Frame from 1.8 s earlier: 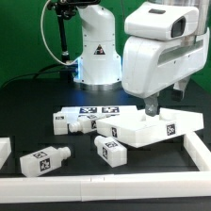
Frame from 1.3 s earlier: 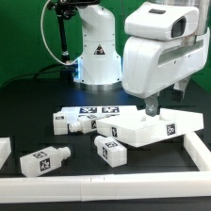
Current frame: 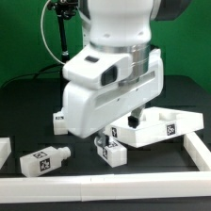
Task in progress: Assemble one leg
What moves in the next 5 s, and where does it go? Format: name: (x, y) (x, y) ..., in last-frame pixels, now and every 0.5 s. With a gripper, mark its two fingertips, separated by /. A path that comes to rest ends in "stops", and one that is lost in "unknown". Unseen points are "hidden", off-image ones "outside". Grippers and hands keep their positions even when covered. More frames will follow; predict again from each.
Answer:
white square tabletop: (149, 125) (147, 128) (145, 131) (144, 133) (143, 133) (140, 132) (135, 132) stops
white table leg: (111, 151) (111, 151) (111, 151) (111, 151) (111, 151) (108, 151) (103, 152) (102, 152) stops
gripper: (105, 144)/(130, 128) (108, 148)/(137, 133) (97, 154)/(126, 139) (97, 160)/(126, 144) (99, 164)/(127, 148) (91, 165)/(119, 148) (86, 166)/(113, 148) (87, 166)/(113, 149) (93, 167)/(126, 151) (89, 169)/(122, 154) (81, 170)/(114, 157)

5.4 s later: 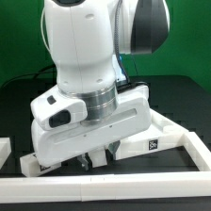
white table leg: (97, 152) (91, 145) (59, 117) (61, 125) (39, 130) (36, 133) stops
gripper: (88, 168)/(108, 160) (87, 163)/(102, 157) (54, 131)/(70, 126) (54, 138)/(70, 134) (29, 142)/(44, 139) (27, 145)/(45, 140) (43, 133)/(76, 125) (85, 137)/(115, 129) (86, 138)/(114, 130) (88, 140)/(112, 133) (96, 136)/(100, 135)

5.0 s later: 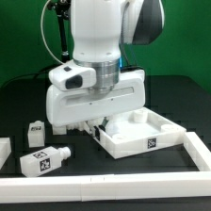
white square tabletop: (132, 131) (128, 136) (141, 148) (151, 156) stops
gripper: (96, 136)/(100, 135) (88, 135)/(91, 134) (101, 148)/(104, 148) (104, 155)/(107, 155) (94, 155)/(117, 155) (68, 121)/(104, 117) (64, 120)/(99, 117) (25, 114)/(58, 111) (18, 125)/(52, 122) (11, 134)/(45, 132) (18, 136)/(51, 134)

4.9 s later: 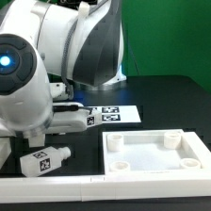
white table leg: (36, 134) (36, 134) (44, 128) (57, 117) (79, 111) (116, 111) (166, 115) (181, 127) (184, 132) (191, 137) (192, 140)
gripper: (18, 135)/(51, 133) (22, 137)/(48, 135) (29, 136)/(43, 135) (58, 108)/(74, 107) (72, 107)/(88, 107) (122, 94)/(141, 94) (150, 97)/(170, 96) (168, 109)/(187, 108) (175, 112)/(194, 112) (185, 122)/(203, 122) (183, 129)/(202, 129)

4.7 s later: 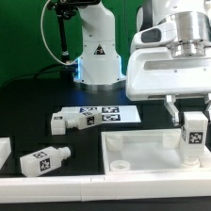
white table leg: (194, 138) (191, 142) (189, 144) (188, 144) (189, 144) (189, 145) (190, 145) stops
gripper: (185, 124)/(204, 123) (182, 130)/(200, 129) (171, 128)/(200, 127) (163, 130)/(208, 131) (171, 133)/outside (182, 132)/(202, 134) (180, 132)/(196, 137) (182, 130)/(186, 137) (179, 131)/(209, 140) (172, 137)/outside (180, 137)/(204, 139)

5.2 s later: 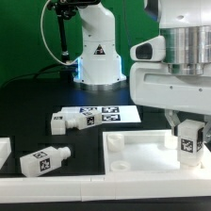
gripper: (183, 136)/(201, 139) (193, 135)/(199, 142) (192, 136)/(202, 143) (176, 136)/outside (175, 138)/outside (186, 138)/(201, 143) (193, 138)/(195, 145) (184, 137)/(202, 149) (174, 139)/(209, 147) (178, 139)/outside (185, 139)/(201, 144)

